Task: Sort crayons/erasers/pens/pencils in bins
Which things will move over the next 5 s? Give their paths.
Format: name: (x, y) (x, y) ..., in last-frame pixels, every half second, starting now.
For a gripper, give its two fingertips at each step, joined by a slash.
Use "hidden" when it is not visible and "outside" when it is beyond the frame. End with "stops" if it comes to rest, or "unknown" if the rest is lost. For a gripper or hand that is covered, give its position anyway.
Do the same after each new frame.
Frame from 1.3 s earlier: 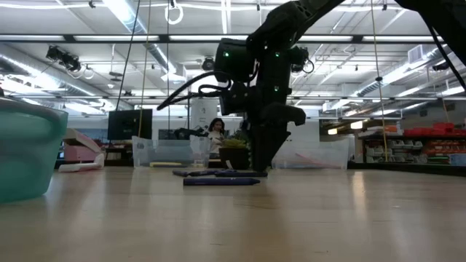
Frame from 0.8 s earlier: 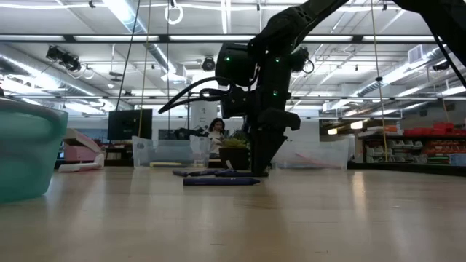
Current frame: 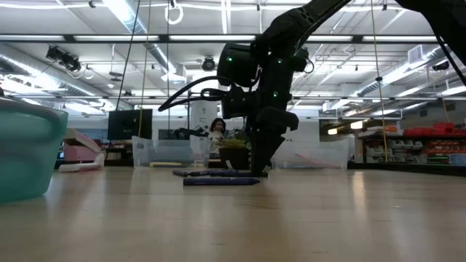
dark purple crayon: (241, 175) (241, 175) (241, 175) (241, 175) (242, 175) (243, 175) (243, 175) (244, 134) (286, 112) (291, 133) (296, 153)
robot's right gripper: (257, 178)/(257, 178) (254, 128)/(254, 128) (259, 156)/(257, 157) (267, 173)/(265, 172) (255, 172)/(255, 171) (263, 182)/(262, 181) (256, 175)/(256, 175) (256, 133)/(256, 134) (290, 112)/(290, 112) (309, 121)/(310, 121) (278, 103)/(279, 106)

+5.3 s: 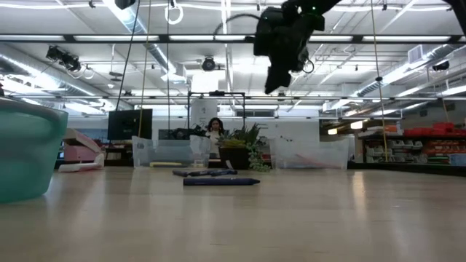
dark purple crayon: (221, 172) (221, 172) (221, 172) (221, 172) (221, 172) (221, 172) (221, 172) (221, 172) (221, 172) (234, 171) (258, 170)
robot's right gripper: (266, 87)/(265, 92) (232, 119)/(238, 125) (228, 148)/(237, 152) (225, 162)/(235, 165) (227, 161)/(235, 163) (218, 159)/(226, 161) (212, 156)/(211, 155) (221, 160)/(215, 158) (224, 163)/(218, 162) (220, 174)/(214, 173) (227, 178)/(223, 178)

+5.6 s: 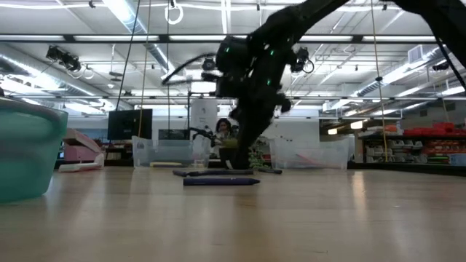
dark purple crayon: (232, 172) (213, 172) stops
robot's right gripper: (239, 153)/(239, 153) (262, 115)/(262, 115) (267, 156)/(272, 157) (268, 165)/(275, 165) (275, 172)/(281, 172) (282, 171)/(283, 171) (283, 158)/(283, 158) (272, 157)/(273, 157) (256, 154)/(260, 155) (254, 154)/(257, 154) (285, 159)/(291, 158)

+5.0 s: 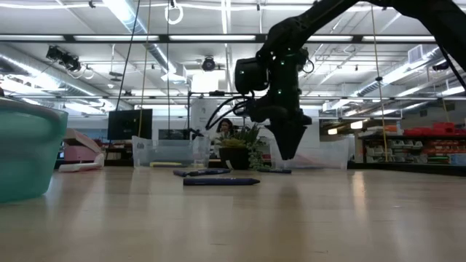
dark purple crayon: (275, 171) (275, 171) (276, 171) (280, 172) (288, 150) (298, 128) (303, 152) (304, 162) stops
robot's right gripper: (285, 159)/(291, 158) (278, 167)/(285, 167) (279, 175)/(283, 174) (290, 176)/(291, 176) (302, 154)/(303, 154) (303, 124)/(304, 124) (311, 128)/(314, 128) (301, 124)/(307, 127) (276, 100)/(278, 108) (216, 60)/(219, 70) (224, 140)/(227, 145)

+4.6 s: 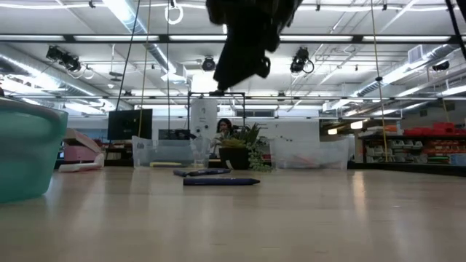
dark purple crayon: (221, 181) (221, 181) (221, 181) (222, 181) (231, 170) (254, 142) (277, 113) (292, 131) (305, 161) stops
robot's left gripper: outside outside outside outside outside outside outside outside outside (168, 16)/(173, 7) (170, 20)/(176, 12)
robot's right gripper: (217, 78)/(220, 87) (228, 152)/(230, 156) (236, 169)/(236, 170) (240, 184)/(239, 183) (258, 188)/(257, 188) (261, 154)/(262, 154) (283, 108)/(284, 108) (307, 114)/(308, 115) (307, 115)/(312, 116) (280, 100)/(283, 105) (221, 81)/(220, 81)

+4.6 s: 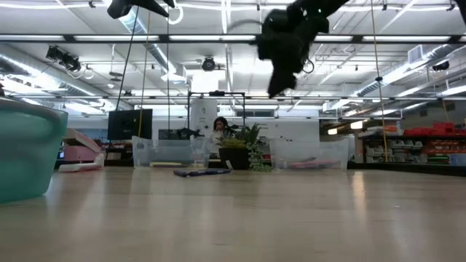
dark purple crayon: (213, 172) (213, 172) (213, 172) (213, 172) (215, 172) (229, 172) (241, 173) (245, 174) (244, 174) (245, 174) (249, 158)
robot's left gripper: (169, 19)/(175, 10) (170, 19)/(176, 11) (163, 4)/outside outside outside outside outside outside stops
robot's right gripper: (269, 92)/(270, 98) (217, 90)/(216, 91) (216, 143)/(213, 144) (216, 159)/(214, 158) (216, 165)/(214, 164) (234, 175)/(230, 175) (271, 181)/(268, 181) (269, 181)/(267, 181) (268, 181)/(264, 181) (262, 182)/(259, 181) (258, 176)/(258, 176)

